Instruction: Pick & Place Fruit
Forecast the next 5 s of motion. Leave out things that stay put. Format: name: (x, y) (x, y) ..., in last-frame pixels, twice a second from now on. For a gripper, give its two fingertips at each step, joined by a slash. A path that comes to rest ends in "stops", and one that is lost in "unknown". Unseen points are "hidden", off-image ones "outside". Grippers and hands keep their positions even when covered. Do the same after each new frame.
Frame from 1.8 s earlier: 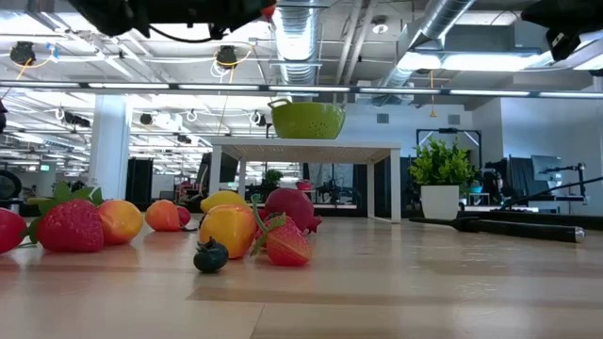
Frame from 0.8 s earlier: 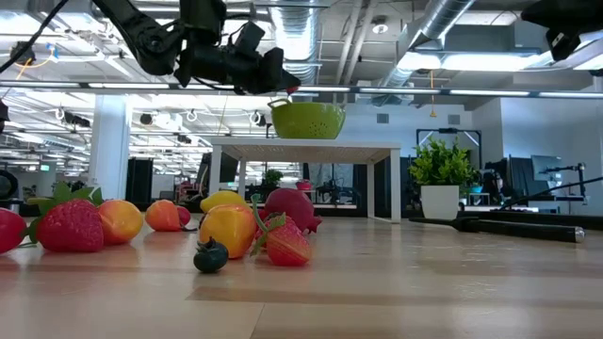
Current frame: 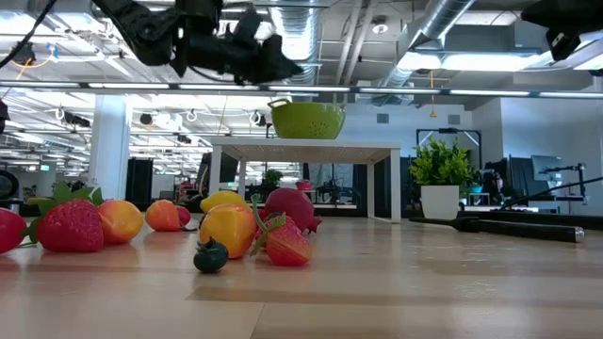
robot's left gripper: (293, 75)/(303, 70) (296, 1)/outside (272, 28)/(269, 15) (222, 98)/(214, 92) (204, 144)/(191, 141) (177, 200)/(164, 202) (180, 214)/(165, 218) (187, 211)/(174, 215) (181, 227)/(169, 230) (186, 214)/(175, 217) (226, 148)/(220, 147)

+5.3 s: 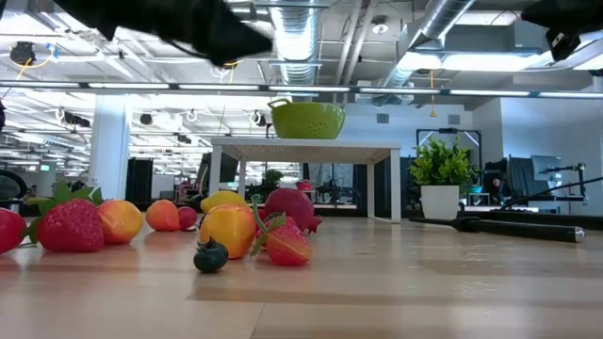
robot's left gripper: (273, 51)/(273, 45) (278, 21)/(282, 15) (286, 69)/(292, 65) (290, 84)/(296, 81) (290, 80)/(298, 77) (291, 47)/(295, 39) (268, 31)/(260, 19) (209, 79)/(191, 67) (187, 163)/(167, 160) (180, 203)/(161, 203) (170, 226)/(150, 229)

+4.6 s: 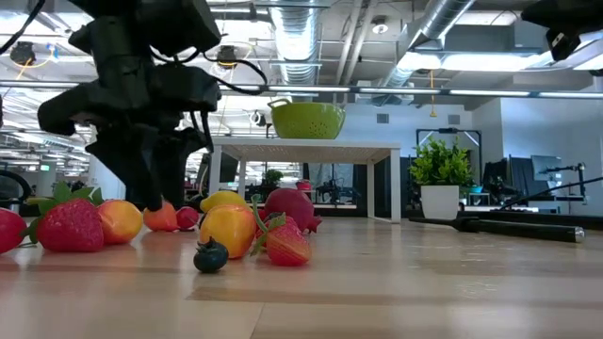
small orange peach: (160, 216) (159, 216) (157, 216) (180, 175) (203, 135) (275, 20) (286, 25) (290, 67) hidden hidden hidden
robot's left gripper: (178, 208)/(159, 209) (171, 226)/(151, 229) (172, 226)/(152, 229) (169, 226)/(154, 229) (216, 150)/(205, 145) (297, 12)/(299, 2) (287, 28)/(291, 21) (297, 81)/(303, 79) (294, 101)/(300, 99) (293, 101)/(301, 99) (290, 65)/(298, 61)

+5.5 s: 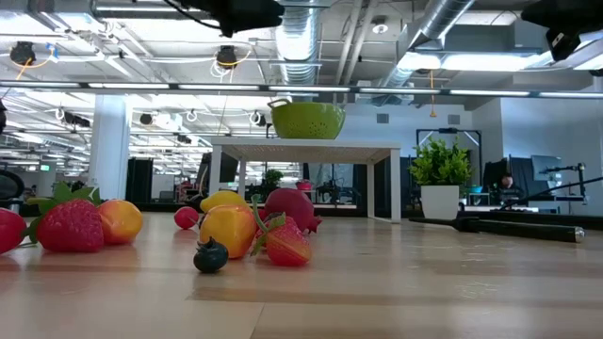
small round red fruit: (187, 218) (187, 218) (187, 218) (187, 218) (187, 218) (186, 218) (186, 218) (186, 218) (187, 218) (192, 181) (252, 56)
robot's left gripper: (282, 23)/(283, 14) (237, 32)/(223, 19) (182, 45)/(157, 30) (193, 130)/(179, 124) (194, 183)/(183, 182) (194, 209)/(181, 210) (194, 226)/(181, 228) (189, 230)/(179, 232) (189, 231)/(179, 233) (196, 194)/(186, 191) (265, 63)/(259, 51)

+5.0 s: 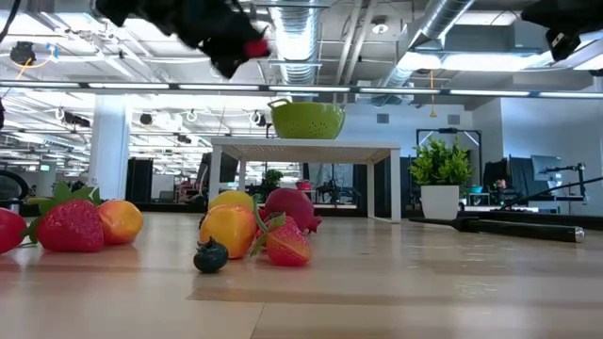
small round red fruit: (256, 47) (272, 52) (288, 57) (298, 59) hidden hidden hidden hidden hidden hidden hidden
robot's left gripper: (269, 55)/(264, 43) (300, 16)/(300, 6) (296, 26)/(299, 19) (305, 79)/(309, 76) (303, 108)/(308, 105) (303, 109)/(309, 106) (303, 107)/(310, 103) (306, 43)/(310, 37) (285, 39)/(283, 30) (218, 88)/(200, 79) (138, 91)/(99, 78)

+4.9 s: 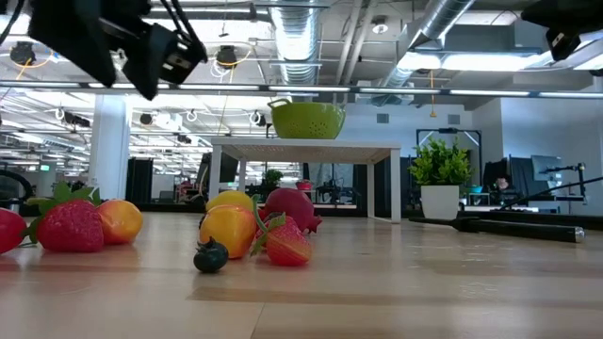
robot's left gripper: (151, 96)/(117, 85) (120, 88)/(76, 75) (88, 158)/(43, 152) (94, 199)/(51, 198) (85, 240)/(41, 243) (83, 244)/(39, 247) (76, 247)/(33, 250) (75, 248)/(35, 252) (74, 248)/(39, 252) (74, 247)/(42, 249) (187, 99)/(170, 93)

